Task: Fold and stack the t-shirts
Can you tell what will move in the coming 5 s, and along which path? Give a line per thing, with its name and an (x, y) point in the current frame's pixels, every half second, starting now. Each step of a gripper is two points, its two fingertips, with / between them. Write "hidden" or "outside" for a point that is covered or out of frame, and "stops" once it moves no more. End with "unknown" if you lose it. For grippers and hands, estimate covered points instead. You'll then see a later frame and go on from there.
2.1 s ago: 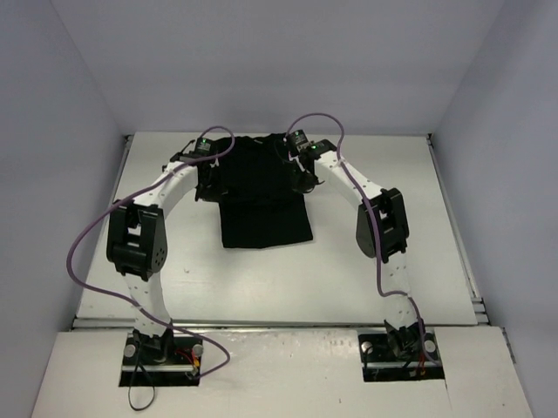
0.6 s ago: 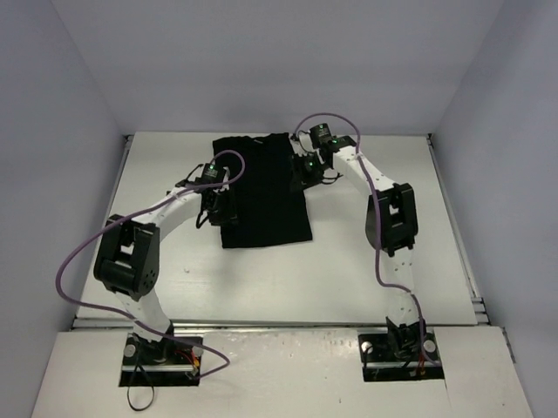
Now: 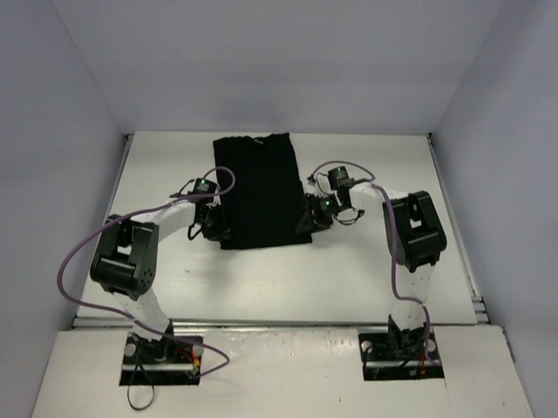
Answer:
black t-shirt: (260, 192) (260, 196) (260, 197) (259, 198) (260, 197) (264, 206) (267, 219) (267, 219) (267, 219) (267, 221) (269, 226)
robot's left gripper: (227, 242)/(230, 241) (222, 210)/(227, 209) (223, 203)/(228, 201) (209, 198)/(219, 195) (227, 239)/(233, 239) (222, 256)/(228, 255) (207, 266)/(226, 263) (211, 282)/(230, 278) (214, 275)/(229, 271) (225, 272)/(227, 272) (226, 272)/(228, 271)
robot's right gripper: (297, 234)/(305, 235) (294, 187)/(304, 188) (285, 194)/(293, 196) (301, 188)/(314, 188) (294, 229)/(309, 226) (301, 248)/(317, 247) (304, 244)/(324, 244) (309, 262)/(329, 262) (307, 262)/(327, 263) (299, 267)/(318, 268) (294, 269)/(309, 270)

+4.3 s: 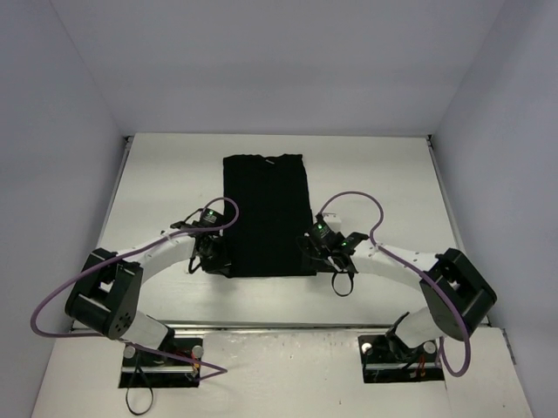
black t-shirt: (267, 219) (268, 224) (270, 229) (271, 234) (265, 215) (265, 211) (266, 208) (266, 204) (267, 199) stops
robot's left gripper: (224, 272)/(227, 271) (226, 272)/(228, 271) (225, 272)/(227, 271) (219, 279)/(221, 278) (211, 231)/(213, 230) (219, 197)/(221, 197) (221, 183)/(223, 182) (222, 189)/(225, 188) (225, 183)/(227, 182) (207, 169)/(217, 164) (238, 188)/(250, 186)
robot's right gripper: (304, 266)/(324, 268) (290, 268)/(308, 269) (304, 271)/(307, 272) (314, 288)/(317, 288) (311, 235)/(314, 235) (307, 204)/(310, 204) (306, 189)/(309, 189) (302, 188)/(305, 188) (302, 179)/(306, 179) (307, 150)/(323, 152) (305, 181)/(316, 180)

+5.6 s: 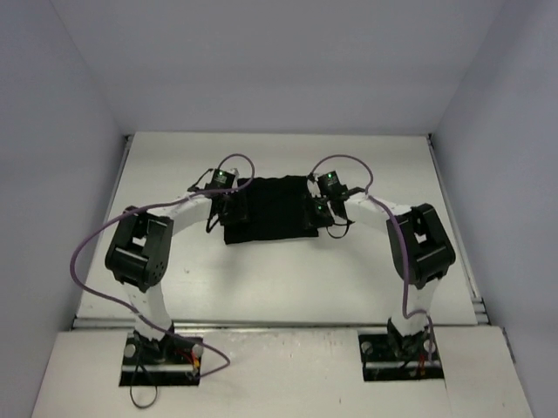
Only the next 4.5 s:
black t-shirt: (271, 208) (266, 218) (261, 228) stops
robot's left gripper: (237, 224)/(248, 222) (225, 211)/(242, 209) (216, 243)/(233, 240) (217, 245)/(233, 242) (231, 181)/(244, 177) (246, 203)/(254, 197) (243, 196)/(250, 190) (145, 126)/(170, 121) (83, 196)/(125, 186) (79, 202)/(122, 192)
robot's right gripper: (302, 229)/(310, 228) (288, 205)/(302, 205) (264, 209)/(274, 211) (284, 203)/(289, 209) (291, 175)/(301, 177) (304, 210)/(318, 213) (310, 209)/(326, 210) (369, 139)/(404, 140) (415, 148)/(466, 152) (421, 154)/(473, 159)

